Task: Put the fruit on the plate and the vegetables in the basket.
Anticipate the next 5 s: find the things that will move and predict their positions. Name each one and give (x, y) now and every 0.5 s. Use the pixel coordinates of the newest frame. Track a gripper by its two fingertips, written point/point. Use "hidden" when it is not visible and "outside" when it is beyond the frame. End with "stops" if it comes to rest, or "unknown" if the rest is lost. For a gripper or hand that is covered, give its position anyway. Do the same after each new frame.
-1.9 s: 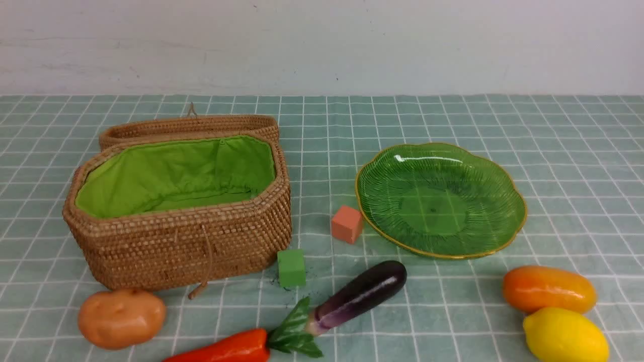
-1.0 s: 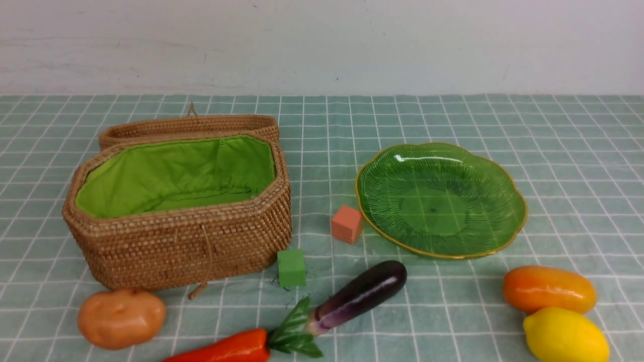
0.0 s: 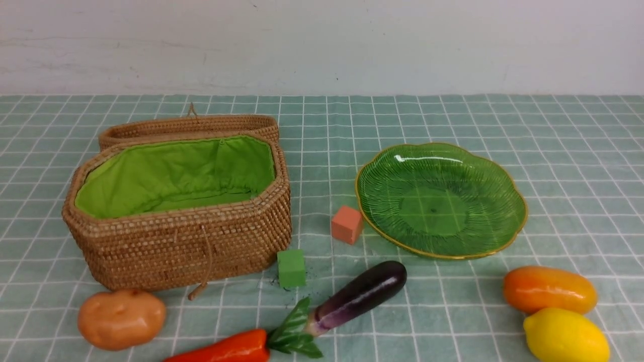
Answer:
orange persimmon: hidden hidden hidden hidden hidden hidden hidden (230, 310) (353, 181) (444, 180) (451, 209)
robot's left gripper: outside outside outside outside/(122, 354) outside outside outside (196, 330)/(228, 313) (315, 172)/(346, 155) (441, 193)/(470, 183) (420, 222)/(454, 210)

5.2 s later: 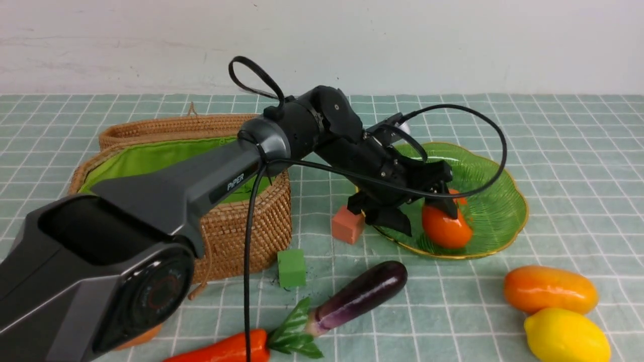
orange persimmon: (448, 219) (417, 214) (420, 214) stops
purple eggplant: (358, 297) (358, 297) (358, 297) (358, 297) (291, 247) (200, 179) hidden hidden hidden (205, 207) (206, 207)
robot's left gripper: (416, 227)/(458, 214) (358, 178)/(406, 180) (336, 226)/(374, 255) (346, 286)/(376, 315) (336, 231)/(356, 253) (159, 94)/(183, 117) (135, 146)/(177, 183) (301, 226)/(338, 270) outside (319, 350)/outside (169, 91)/(200, 132)

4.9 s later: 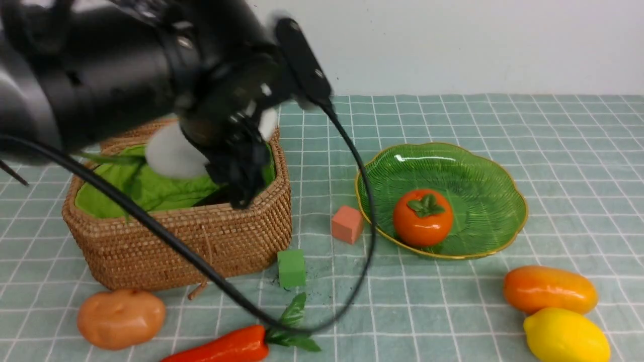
white radish: (201, 142) (193, 167) (184, 192) stops
carrot with green leaves: (242, 342) (242, 342) (242, 342) (242, 342) (242, 342) (216, 152) (213, 150) (230, 187) stops
robot's left gripper: (209, 119)/(235, 165) (151, 99)/(195, 135) (187, 166)/(228, 200) (231, 319)/outside (237, 346)/outside (219, 142)/(231, 172) (205, 113)/(234, 152) (121, 154)/(163, 192) (67, 255)/(119, 254) (96, 289)/(133, 320) (92, 286)/(114, 331)

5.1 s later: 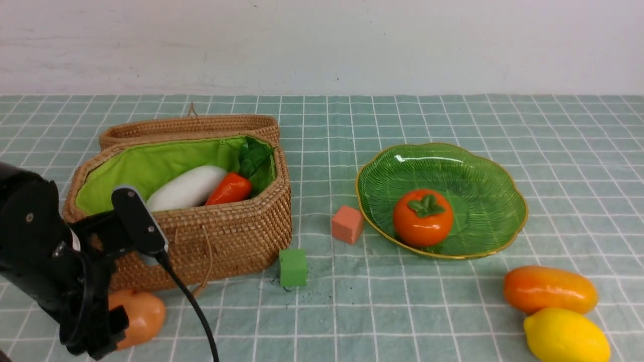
brown potato: (122, 319) (142, 310) (139, 266) (127, 208) (138, 141) (132, 192) (131, 205) stops
robot's left gripper: (94, 291)/(115, 337) (121, 294)/(139, 339) (111, 311)/(129, 349) (90, 258)/(117, 297) (137, 143)/(164, 177) (131, 161)/(172, 196) (80, 148)/(125, 177) outside outside outside outside

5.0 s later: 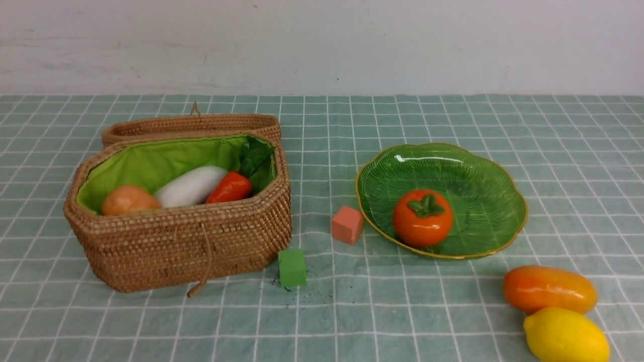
yellow lemon: (565, 336) (565, 336) (565, 336) (565, 336) (565, 336) (565, 336) (565, 336) (565, 336) (565, 336) (563, 335) (518, 272)
robot's right gripper: outside outside outside outside outside outside outside outside outside/(600, 346) (548, 360)/(573, 314) (518, 317)/(542, 279)

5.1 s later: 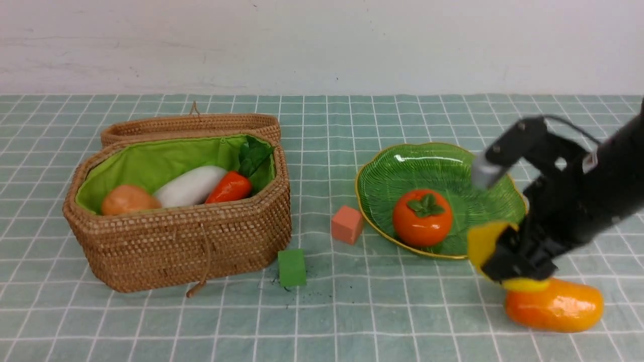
yellow lemon: (507, 256) (442, 154) (445, 167) (445, 165) (447, 167) (446, 166) (445, 166) (438, 165) stops
orange mango: (554, 305) (550, 297) (550, 297) (550, 297) (550, 295) (528, 240) (487, 184) (473, 206) stops
robot's right gripper: (489, 267)/(515, 231) (423, 166)/(458, 145) (424, 161)/(466, 146) (558, 248)/(583, 205) (532, 310)/(545, 265) (512, 249)/(533, 213) (455, 197)/(488, 177) (475, 174)/(514, 158) outside outside outside

